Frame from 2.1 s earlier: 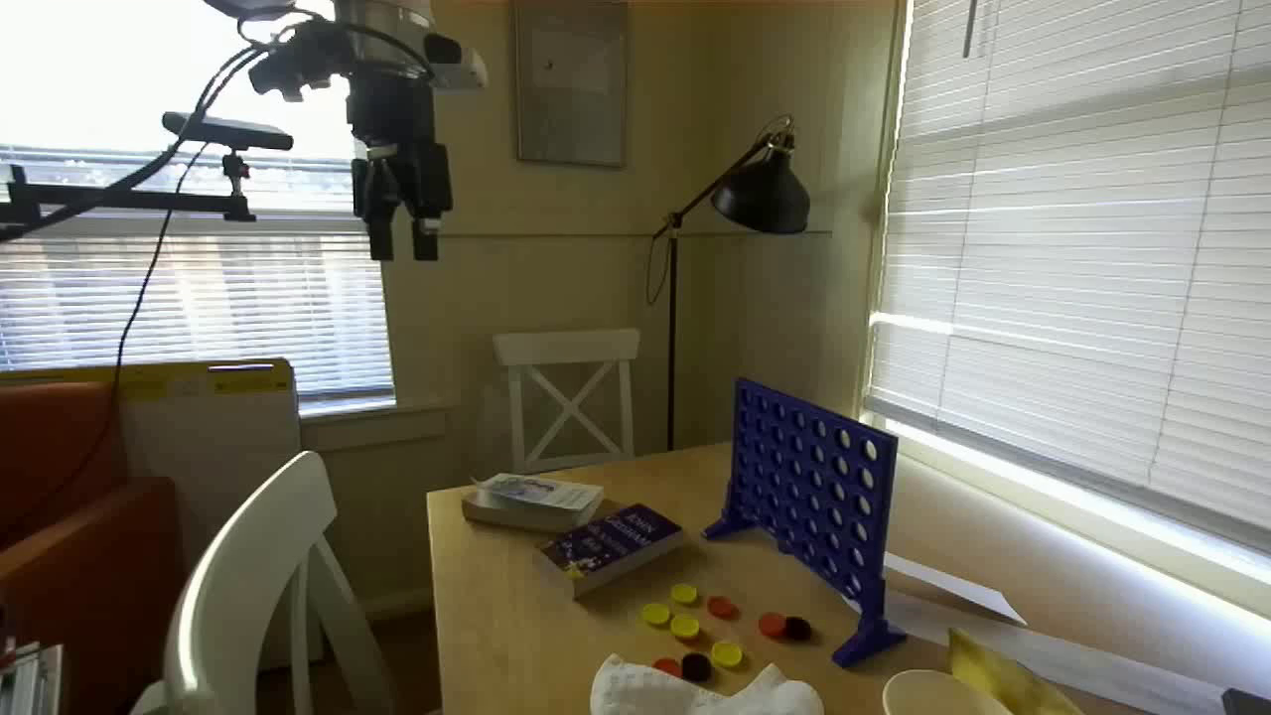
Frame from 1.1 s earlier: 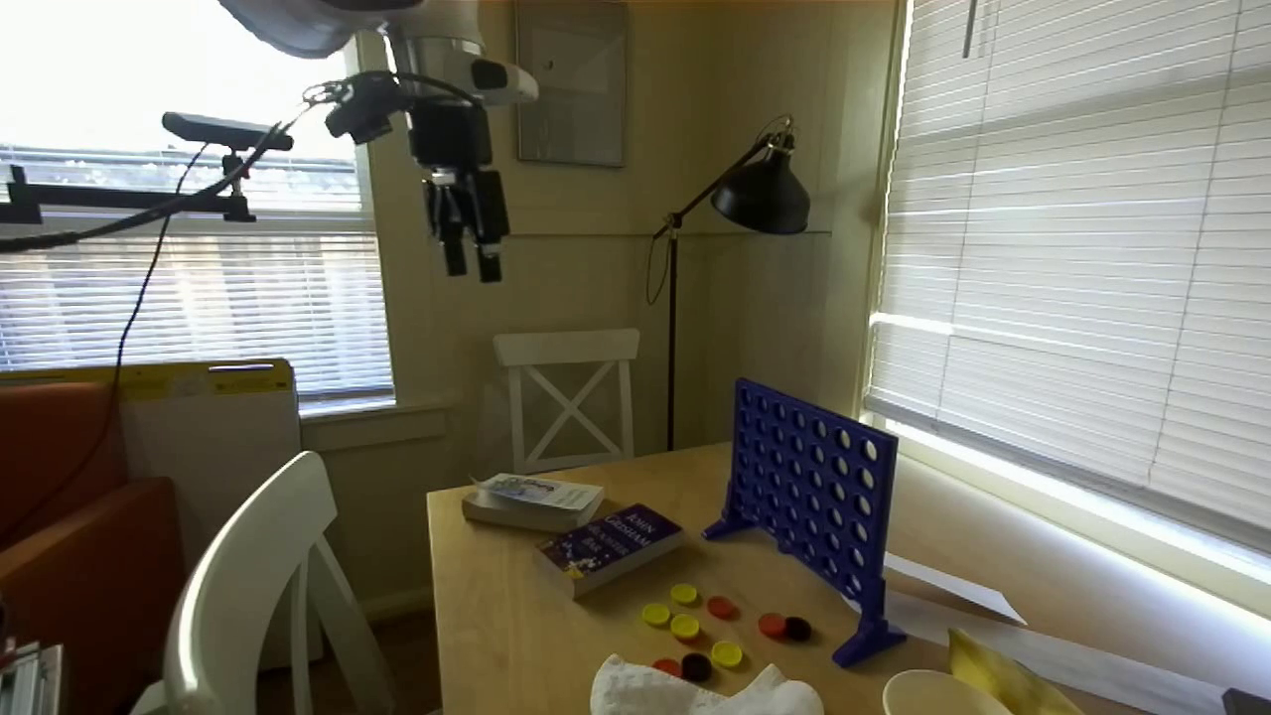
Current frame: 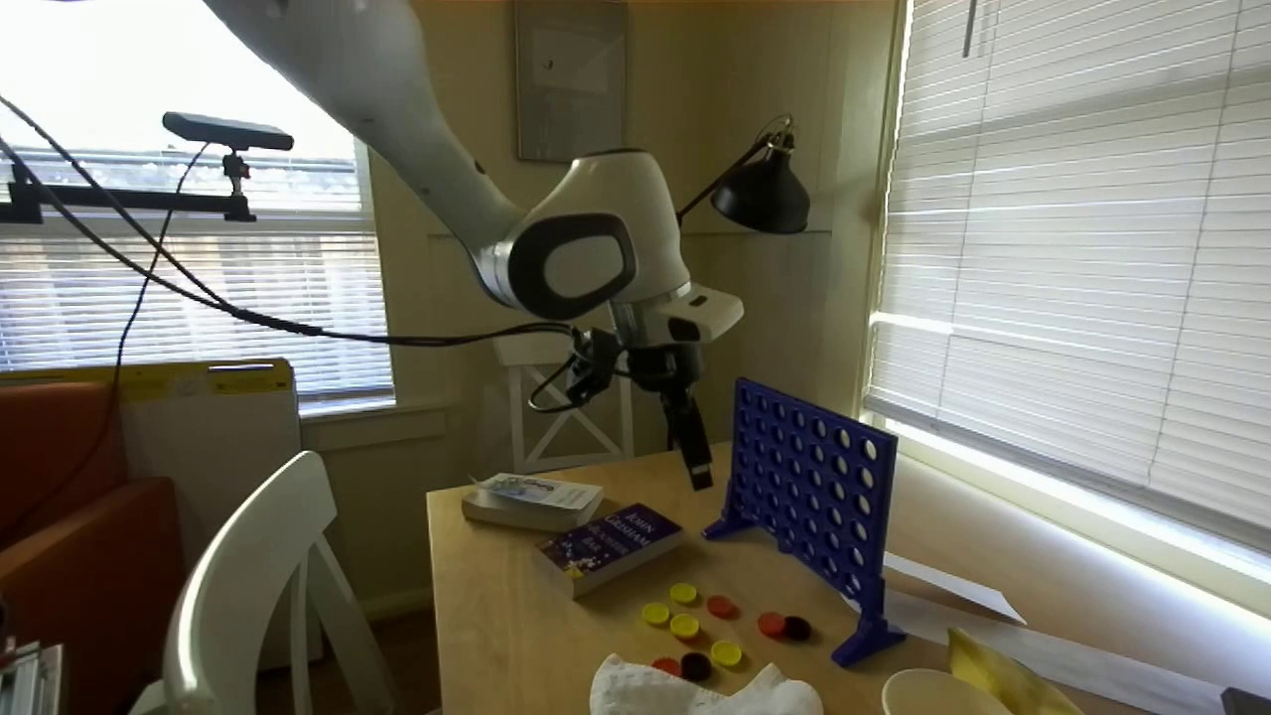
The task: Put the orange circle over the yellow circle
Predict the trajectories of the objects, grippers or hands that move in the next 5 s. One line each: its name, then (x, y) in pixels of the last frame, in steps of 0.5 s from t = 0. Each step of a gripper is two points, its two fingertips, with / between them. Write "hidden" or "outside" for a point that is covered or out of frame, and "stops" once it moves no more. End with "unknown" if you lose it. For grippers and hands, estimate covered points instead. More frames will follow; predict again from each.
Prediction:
gripper: (704, 485)/(688, 446) (712, 491)/(696, 452) (751, 577)/(735, 528) (765, 620)/(752, 567) (778, 643)/(768, 590) (777, 646)/(769, 593) (777, 645)/(770, 596) (781, 645)/(775, 601) (782, 642)/(776, 603) (781, 634)/(778, 611) (778, 611)/(774, 593)

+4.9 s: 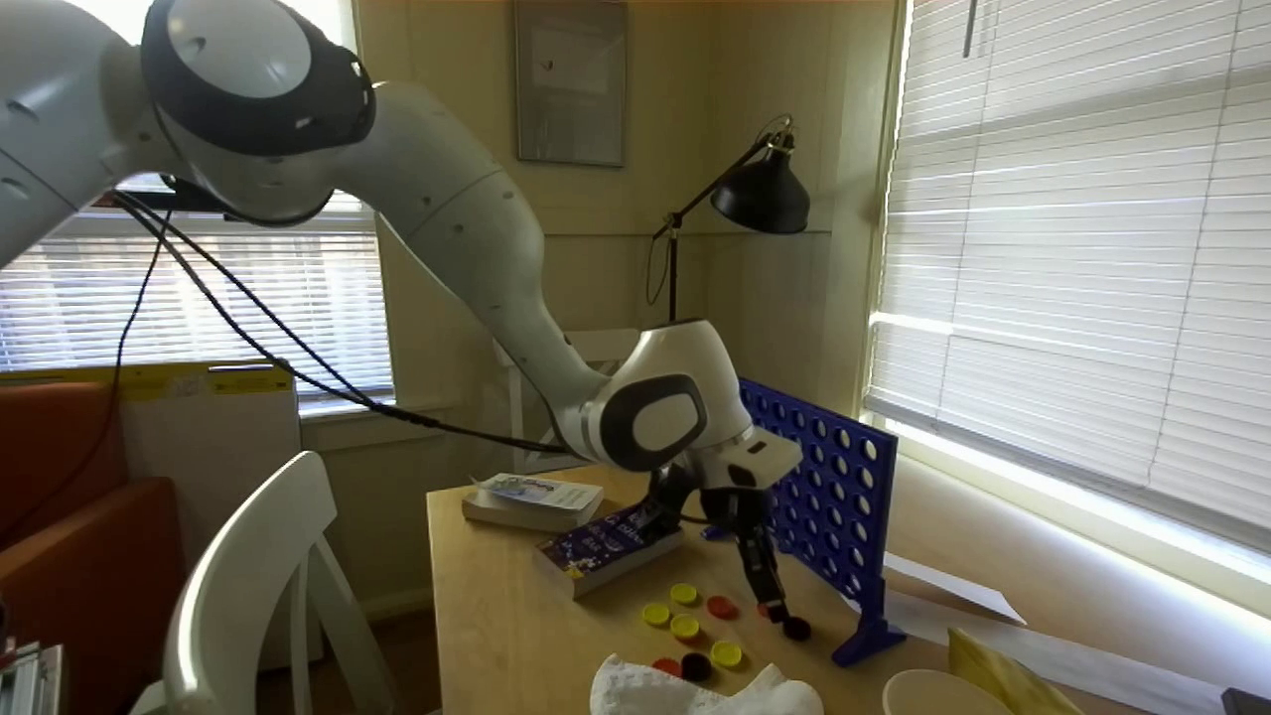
orange disc: (770, 610) (715, 578) (680, 576) (673, 591) (678, 605) (680, 612) (683, 618) stops
gripper: (781, 617)/(777, 599) (728, 586)/(725, 570) (680, 581)/(678, 566) (686, 607)/(683, 590) (687, 621)/(683, 603) (691, 624)/(687, 605) (694, 633)/(688, 614) stops

